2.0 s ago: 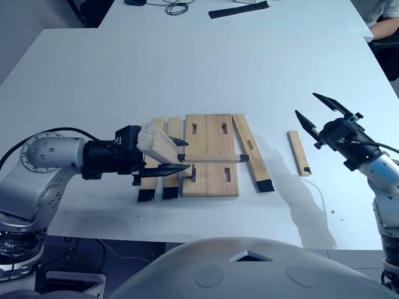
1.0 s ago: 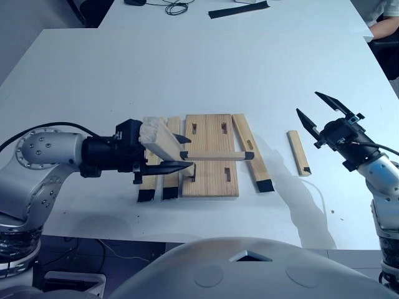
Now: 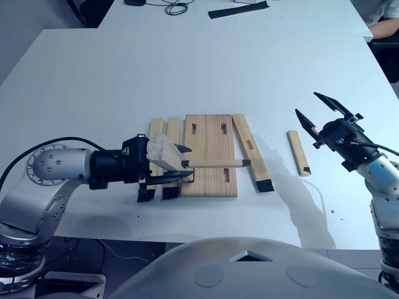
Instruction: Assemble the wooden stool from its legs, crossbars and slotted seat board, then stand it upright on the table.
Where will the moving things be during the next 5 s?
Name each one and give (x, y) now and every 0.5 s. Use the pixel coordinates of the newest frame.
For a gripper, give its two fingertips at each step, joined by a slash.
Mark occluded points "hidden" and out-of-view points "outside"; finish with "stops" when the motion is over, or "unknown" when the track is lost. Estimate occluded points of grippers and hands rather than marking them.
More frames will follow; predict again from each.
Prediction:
slotted wooden seat board: (209, 156) (211, 153) (213, 150) (213, 146) (212, 146) stops
wooden leg with taped end: (169, 158) (174, 156) (179, 150) (183, 143) (182, 146) (175, 148) stops
thin wooden crossbar with two taped ends: (216, 164) (219, 160) (221, 154) (222, 146) (222, 147) (217, 148) stops
wooden leg with taped end: (152, 159) (153, 159) (154, 160) (154, 160) (154, 160) (153, 160) (152, 160) (152, 159) (149, 159) (146, 134) (142, 74)
left gripper: (194, 173)/(192, 150) (198, 170)/(196, 149) (202, 164)/(199, 145) (203, 158)/(200, 140) (202, 164)/(197, 146) (192, 173)/(182, 154) (175, 170)/(158, 150) (159, 179)/(138, 164) (156, 176)/(136, 165) (152, 145)/(134, 138) (150, 88)/(131, 81)
right gripper: (295, 109)/(314, 92) (289, 110)/(307, 93) (285, 111)/(302, 94) (283, 111)/(300, 94) (282, 110)/(298, 93) (281, 111)/(298, 93) (287, 115)/(303, 99) (293, 118)/(310, 102) (291, 116)/(308, 100) (293, 108)/(312, 92) (307, 89)/(328, 74)

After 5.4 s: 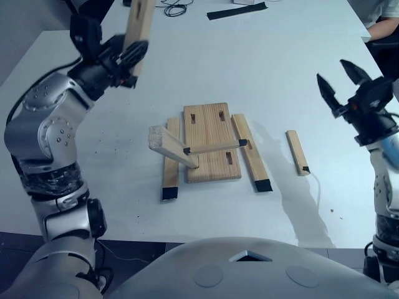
wooden leg with taped end: (139, 26) (218, 22) (248, 35) (257, 40) (266, 45) (273, 44) (278, 55) (288, 97) (285, 121) (275, 132) (270, 141)
left gripper: (148, 42)/(129, 35) (226, 37)/(209, 14) (233, 75)/(221, 50) (234, 85)/(224, 59) (236, 95)/(226, 68) (230, 86)/(220, 62) (207, 88)/(198, 68) (174, 146)/(171, 124) (162, 174)/(161, 151) (163, 182)/(165, 158) (164, 185)/(167, 161)
right gripper: (317, 73)/(340, 60) (305, 7)/(330, 0) (271, 36)/(281, 7) (264, 43)/(269, 16) (257, 50)/(257, 24) (255, 48)/(255, 24) (261, 58)/(265, 37) (266, 107)/(270, 87) (262, 133)/(266, 113) (254, 143)/(257, 123) (249, 153)/(251, 132)

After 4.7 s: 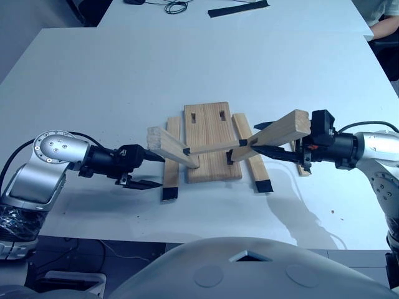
slotted wooden seat board: (212, 142) (212, 143) (215, 148) (216, 151) (214, 148) (211, 146) (208, 145) (205, 146) (202, 147) (202, 147) (208, 145)
wooden leg with taped end: (171, 148) (171, 149) (171, 154) (173, 157) (169, 154) (166, 152) (163, 153) (159, 156) (155, 157) (155, 157) (163, 152)
thin wooden crossbar with two taped ends: (216, 148) (216, 149) (217, 156) (219, 160) (215, 157) (211, 153) (209, 154) (206, 155) (202, 156) (201, 156) (207, 153)
wooden leg with taped end: (271, 136) (270, 144) (271, 152) (267, 154) (262, 150) (256, 147) (254, 146) (250, 147) (246, 147) (245, 147) (252, 145)
left gripper: (163, 185)/(166, 161) (165, 186)/(168, 161) (170, 185)/(173, 161) (177, 180)/(179, 158) (174, 172)/(178, 148) (170, 164)/(177, 138) (193, 108)/(192, 89) (217, 136)/(220, 126) (216, 159)/(221, 151) (217, 161)/(222, 153) (200, 149)/(202, 141)
right gripper: (250, 147)/(254, 127) (249, 156)/(251, 135) (250, 165)/(251, 144) (247, 167)/(247, 146) (242, 164)/(242, 143) (238, 160)/(237, 140) (236, 160)/(234, 140) (233, 161)/(231, 141) (229, 161)/(227, 141) (228, 161)/(226, 140) (234, 159)/(233, 139)

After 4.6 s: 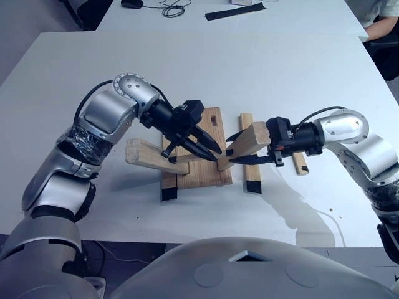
slotted wooden seat board: (202, 147) (210, 145) (217, 142) (224, 139) (227, 135) (225, 133) (226, 133) (224, 131) (223, 130) (225, 129) (222, 130)
wooden leg with taped end: (155, 157) (165, 150) (174, 144) (182, 135) (186, 127) (186, 124) (187, 122) (184, 121) (183, 120) (187, 117) (183, 120)
thin wooden crossbar with two taped ends: (201, 156) (209, 153) (217, 149) (224, 144) (226, 138) (225, 134) (225, 134) (223, 132) (222, 131) (224, 129) (221, 131)
wooden leg with taped end: (245, 146) (253, 145) (262, 143) (268, 141) (268, 137) (265, 133) (266, 133) (263, 131) (261, 130) (263, 128) (260, 128)
left gripper: (218, 161)/(222, 153) (196, 147)/(197, 138) (174, 132)/(171, 122) (149, 112)/(139, 103) (155, 97)/(138, 92) (190, 110)/(177, 103) (190, 126)/(183, 116) (161, 85)/(149, 80) (172, 83)/(156, 80) (191, 95)/(175, 91) (188, 97)/(173, 93)
right gripper: (228, 161)/(226, 140) (236, 159)/(234, 138) (243, 156)/(243, 136) (249, 153)/(250, 134) (249, 148)/(252, 129) (247, 144)/(250, 125) (247, 144)/(251, 126) (245, 142)/(247, 124) (243, 141)/(245, 122) (245, 139)/(247, 120) (242, 140)/(244, 122)

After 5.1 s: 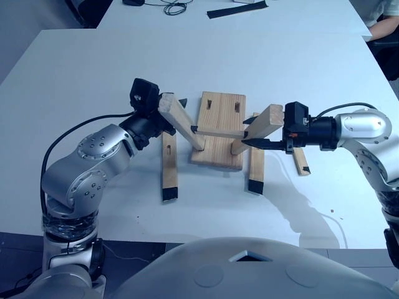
wooden leg with taped end: (181, 121) (183, 122) (178, 133) (185, 137) (186, 137) (186, 137) (185, 137) (185, 138) (184, 136) (178, 120) (181, 97)
thin wooden crossbar with two taped ends: (219, 132) (221, 131) (218, 139) (224, 141) (224, 141) (224, 141) (223, 141) (224, 141) (223, 140) (215, 134) (208, 122)
wooden leg with taped end: (258, 129) (262, 125) (259, 132) (266, 132) (265, 132) (264, 132) (264, 131) (265, 132) (264, 132) (253, 134) (233, 135)
wooden leg with taped end: (170, 159) (170, 159) (170, 159) (170, 159) (160, 156) (151, 154) (143, 153) stops
wooden leg with taped end: (256, 153) (258, 153) (257, 153) (258, 153) (265, 149) (273, 151) (281, 152) (284, 152) (284, 152) (288, 155) (291, 158)
short wooden crossbar: (299, 153) (300, 153) (299, 153) (299, 153) (299, 153) (300, 150) (302, 147) stops
left gripper: (187, 98)/(172, 93) (188, 98)/(175, 93) (189, 128)/(180, 117) (193, 159)/(185, 148) (180, 156)/(174, 146) (180, 156)/(173, 145) (180, 155)/(173, 144) (197, 188)/(194, 173) (213, 185)/(209, 173) (205, 177)/(200, 165) (195, 155)/(189, 144)
right gripper: (241, 141)/(243, 123) (241, 147)/(244, 128) (240, 154)/(243, 131) (246, 166)/(251, 143) (264, 164)/(269, 141) (273, 146)/(281, 122) (282, 128)/(293, 103) (254, 115)/(266, 93) (233, 123)/(242, 101) (233, 132)/(233, 109) (226, 131)/(223, 107)

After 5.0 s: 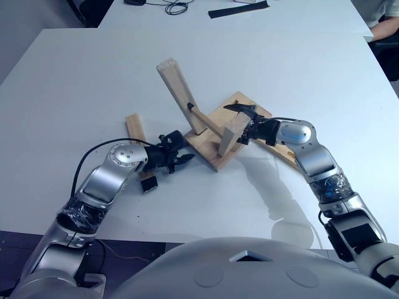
slotted wooden seat board: (227, 130) (228, 129) (228, 129) (228, 129) (228, 129) (226, 129) (229, 120) (229, 120) (232, 120) (233, 137) (234, 146)
wooden leg with taped end: (181, 97) (182, 93) (182, 93) (182, 93) (182, 93) (180, 93) (188, 72) (186, 71) (190, 70) (217, 72) (227, 75)
thin wooden crossbar with two taped ends: (208, 122) (209, 120) (209, 120) (209, 120) (209, 120) (206, 120) (200, 95) (199, 95) (201, 94) (208, 98) (209, 102)
wooden leg with taped end: (233, 135) (231, 132) (231, 132) (231, 132) (231, 132) (227, 133) (210, 115) (208, 114) (211, 115) (192, 111) (185, 111)
wooden leg with taped end: (291, 158) (295, 159) (296, 160) (306, 159) (309, 158) stops
short wooden crossbar: (303, 146) (303, 146) (303, 146) (314, 146) (318, 146) stops
left gripper: (195, 155)/(189, 144) (184, 141)/(176, 131) (181, 141)/(174, 131) (183, 143)/(176, 133) (190, 158)/(184, 147) (202, 166)/(197, 155) (198, 147)/(193, 136) (185, 135)/(178, 126) (189, 137)/(183, 128) (185, 134)/(178, 125) (175, 148)/(168, 139)
right gripper: (226, 131)/(223, 107) (252, 121)/(264, 98) (258, 138)/(269, 118) (272, 133)/(285, 114) (282, 117)/(296, 98) (267, 106)/(281, 88) (267, 111)/(279, 91) (256, 123)/(265, 99) (261, 122)/(265, 99) (249, 150)/(246, 129) (250, 126)/(255, 101)

